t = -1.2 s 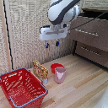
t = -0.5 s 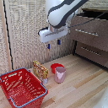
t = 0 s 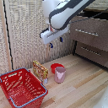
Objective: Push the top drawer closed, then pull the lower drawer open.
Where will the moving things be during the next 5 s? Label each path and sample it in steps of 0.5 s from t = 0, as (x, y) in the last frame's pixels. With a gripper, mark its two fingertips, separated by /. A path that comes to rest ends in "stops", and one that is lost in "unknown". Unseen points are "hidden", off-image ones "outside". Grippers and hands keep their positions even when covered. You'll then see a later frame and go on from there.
brown fabric drawer with silver handle: (90, 32) (90, 32) (90, 32) (90, 32) (90, 32) (90, 32) (90, 32) (90, 32) (90, 32) (91, 31) (94, 29)
gripper: (61, 41)/(53, 46) (64, 40)/(56, 46) (67, 39)/(60, 47) (69, 37)/(64, 46) (71, 33)/(67, 43) (74, 32)/(71, 42) (78, 31)/(76, 41) (83, 30)/(80, 40) (87, 29)/(84, 39) (86, 31)/(85, 35) (91, 29)/(91, 31)

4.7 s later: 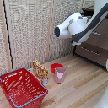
brown fabric drawer with silver handle: (91, 31) (95, 28) (97, 27) stops
gripper: (87, 31)/(87, 32) (95, 28)/(94, 29) (99, 26)/(98, 28) (99, 26)/(98, 28) (95, 24)/(93, 32) (92, 30)/(89, 39) (92, 37)/(89, 46) (93, 45)/(90, 53) (95, 47)/(92, 54) (95, 49)/(91, 56) (93, 50)/(92, 54)

